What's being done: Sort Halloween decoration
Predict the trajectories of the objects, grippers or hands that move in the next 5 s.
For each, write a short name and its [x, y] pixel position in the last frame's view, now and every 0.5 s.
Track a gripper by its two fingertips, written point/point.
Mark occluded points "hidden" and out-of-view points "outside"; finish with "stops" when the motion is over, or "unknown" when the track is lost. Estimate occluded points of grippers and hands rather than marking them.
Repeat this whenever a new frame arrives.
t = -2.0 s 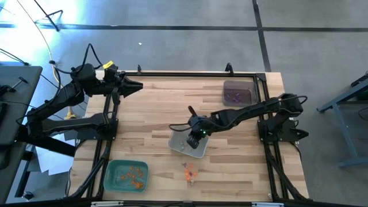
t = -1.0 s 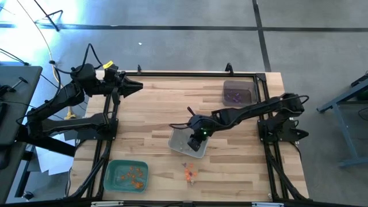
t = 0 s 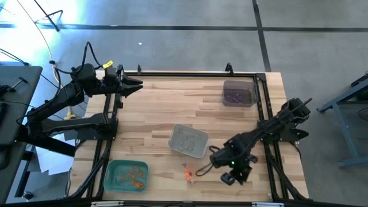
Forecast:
robot's right gripper: [241, 183]/[244, 181] [251, 194]/[254, 191] [264, 196]/[267, 193] [267, 196]/[270, 194] [261, 199]/[266, 195] [268, 201]/[273, 196] [269, 200]/[273, 195] [266, 199]/[271, 195] [265, 198]/[269, 193] [255, 195]/[260, 192] [257, 195]/[260, 192]

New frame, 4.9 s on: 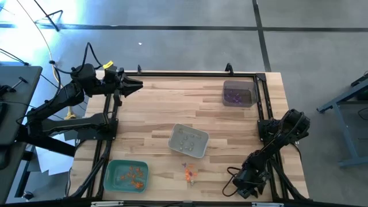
robot's left gripper: [143, 83]/[143, 85] [143, 83]/[143, 85] [143, 83]/[143, 85] [143, 83]/[143, 85] [143, 83]/[143, 85] [143, 81]/[143, 84] [142, 79]/[142, 81] [142, 76]/[142, 78] [143, 80]/[143, 81] [143, 84]/[143, 85] [143, 84]/[143, 85]
robot's right gripper: [256, 195]/[260, 192] [257, 194]/[258, 193] [257, 194]/[258, 194] [248, 195]/[248, 195] [216, 175]/[216, 174] [203, 137]/[203, 137] [206, 118]/[206, 118] [201, 114]/[202, 113] [196, 122]/[197, 121] [191, 135]/[192, 134] [187, 139]/[188, 137]

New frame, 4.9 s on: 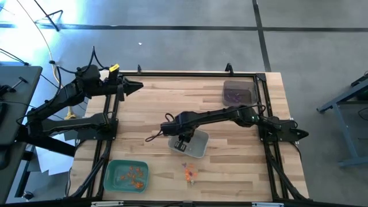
robot's left gripper: [143, 84]/[143, 85] [143, 84]/[143, 86] [143, 88]/[143, 90] [143, 90]/[143, 91] [140, 93]/[139, 94] [132, 93]/[131, 95] [127, 94]/[126, 95] stops
robot's right gripper: [187, 138]/[187, 137] [187, 139]/[190, 135] [188, 152]/[191, 149] [194, 171]/[197, 169] [194, 175]/[199, 171] [195, 177]/[200, 173] [193, 174]/[197, 171] [196, 175]/[196, 175] [199, 175]/[199, 175] [190, 160]/[191, 160] [152, 151]/[152, 150]

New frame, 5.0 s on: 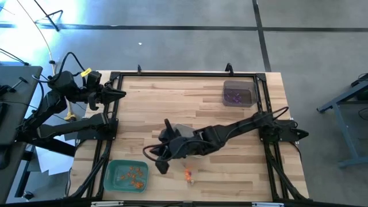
robot's left gripper: [127, 94]/[126, 95] [127, 92]/[126, 93] [127, 92]/[126, 93] [127, 92]/[126, 93] [127, 92]/[126, 93] [127, 92]/[126, 93] [126, 98]/[125, 99] [129, 104]/[127, 105] [157, 118]/[156, 120] [173, 126]/[174, 128] [181, 136]/[182, 138]
robot's right gripper: [152, 151]/[152, 150] [140, 156]/[140, 156] [138, 168]/[138, 168] [140, 172]/[140, 171] [140, 172]/[141, 171] [140, 175]/[142, 172] [148, 177]/[150, 173] [178, 164]/[181, 160] [198, 150]/[200, 146] [202, 151]/[202, 147] [225, 152]/[225, 148]

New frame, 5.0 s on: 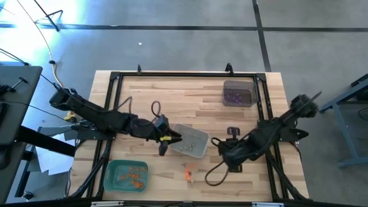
robot's left gripper: [181, 136]/[182, 138] [180, 166]/[180, 169] [180, 176]/[180, 179] [185, 166]/[184, 169] [190, 153]/[190, 156] [191, 149]/[191, 152] [197, 140]/[197, 142] [195, 153]/[195, 155] [179, 157]/[179, 160] [177, 162]/[176, 165] [184, 161]/[183, 164]
robot's right gripper: [225, 152]/[225, 148] [225, 157]/[225, 153] stops

